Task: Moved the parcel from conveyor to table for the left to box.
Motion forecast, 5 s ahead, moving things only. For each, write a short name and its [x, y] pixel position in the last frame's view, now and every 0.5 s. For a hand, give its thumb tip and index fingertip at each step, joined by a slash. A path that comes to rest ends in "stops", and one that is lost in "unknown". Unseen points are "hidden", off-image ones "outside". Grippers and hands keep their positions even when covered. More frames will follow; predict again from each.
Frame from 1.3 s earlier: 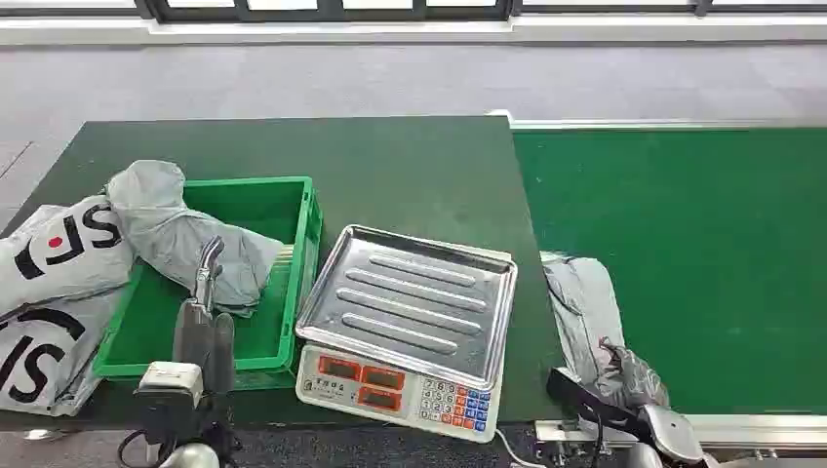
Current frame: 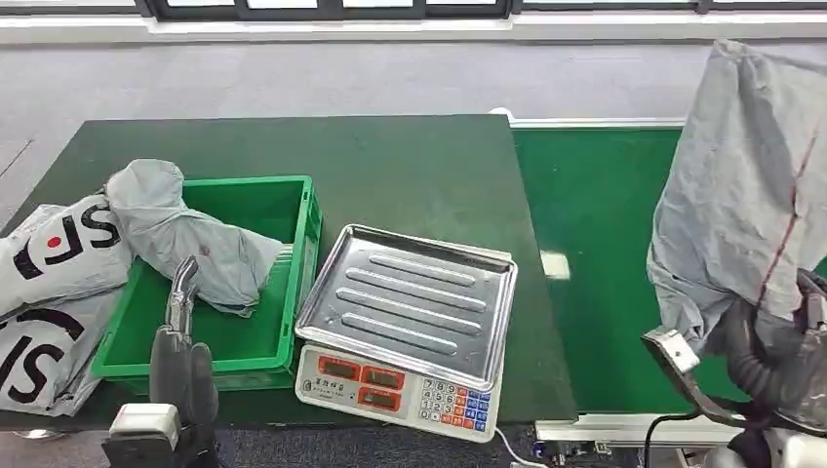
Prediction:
grey plastic parcel: [739, 194] [554, 182] [443, 199] [408, 230] [385, 262] [367, 287] [372, 287] [378, 285] [382, 282] [366, 276] [268, 244]
left robot hand: [202, 346]/[191, 260] [210, 328]/[200, 243] [232, 309]/[227, 223] [236, 307]/[233, 223] [236, 309]/[233, 226] [234, 310]/[233, 230] [341, 297]/[324, 219] [388, 314]/[396, 252] [418, 323]/[444, 279] [413, 315]/[433, 283] [351, 247]/[346, 216]
right robot hand: [739, 303]/[788, 277] [572, 257]/[603, 229] [472, 257]/[496, 227] [446, 268]/[469, 227] [431, 278]/[455, 225] [423, 287]/[448, 224] [465, 352]/[563, 222] [485, 351]/[601, 218] [495, 349]/[621, 212] [490, 344]/[610, 202] [492, 337]/[612, 196]

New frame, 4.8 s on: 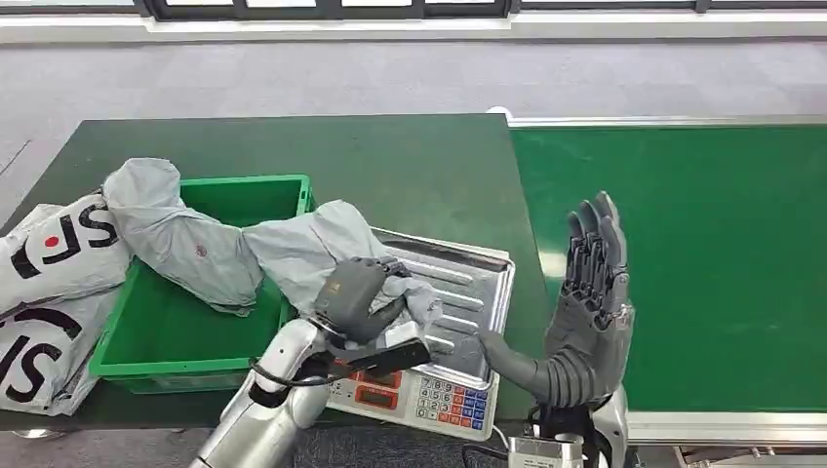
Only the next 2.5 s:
grey plastic parcel: [341, 271] [158, 202] [145, 158] [186, 226] [140, 231] [121, 233]
left robot hand: [402, 303]/[407, 273] [274, 164]/[253, 131] [286, 181]/[278, 149] [294, 242]/[288, 212] [256, 238]/[243, 204] [246, 244]/[203, 186]
right robot hand: [486, 337]/[603, 195] [500, 337]/[625, 198] stops

